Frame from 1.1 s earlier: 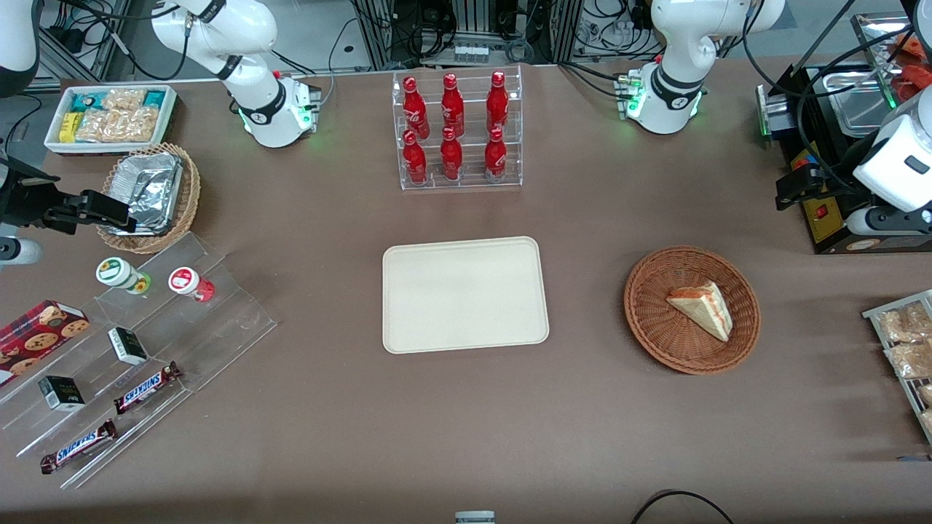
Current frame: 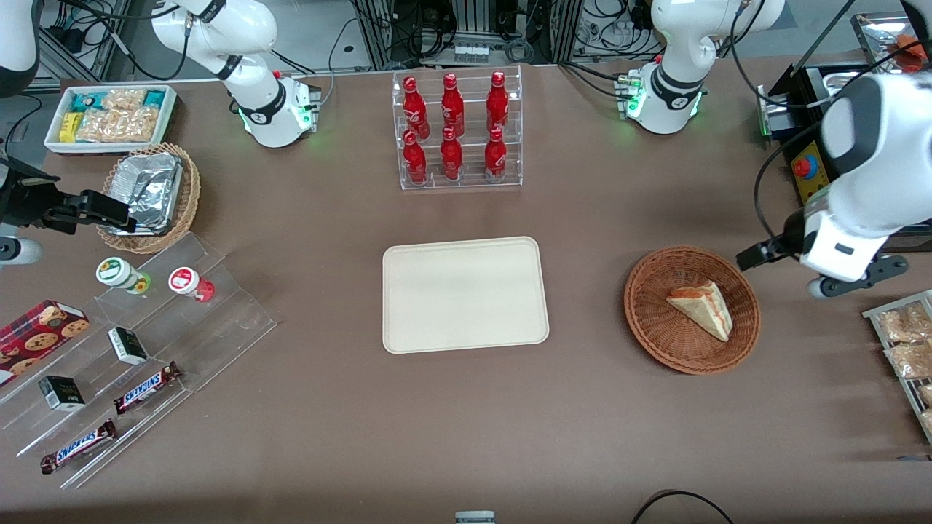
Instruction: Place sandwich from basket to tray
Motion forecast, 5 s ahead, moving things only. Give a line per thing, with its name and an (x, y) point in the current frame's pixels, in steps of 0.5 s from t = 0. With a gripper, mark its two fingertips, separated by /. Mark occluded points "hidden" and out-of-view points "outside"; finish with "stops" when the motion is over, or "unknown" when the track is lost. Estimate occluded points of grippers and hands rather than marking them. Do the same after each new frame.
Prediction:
triangular sandwich: (703, 307) (703, 307) (703, 307) (703, 307) (703, 307) (702, 308) (669, 282) (618, 261) (534, 258) (483, 265) (466, 277)
gripper: (743, 265)/(788, 248) (726, 296)/(751, 266) (714, 306)/(732, 274) (704, 312)/(722, 281) (700, 311)/(716, 284) (701, 304)/(707, 294) (700, 260)/(706, 255) (603, 226)/(611, 223) (520, 221)/(528, 220) (475, 237)/(482, 236) (466, 259)/(473, 258)

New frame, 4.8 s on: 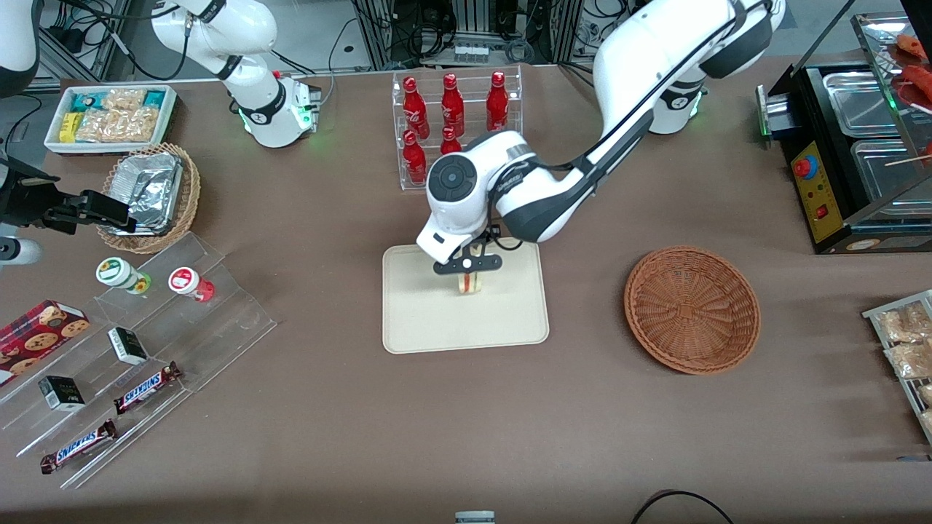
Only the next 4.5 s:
gripper: (467, 248)/(474, 247) (465, 268)/(471, 267) (460, 275)/(467, 274) (446, 278)/(476, 274) (464, 268)/(508, 255) (544, 249)/(591, 229) (632, 232)/(684, 218) (697, 205)/(753, 199) (770, 180)/(827, 175) (800, 190)/(858, 183)

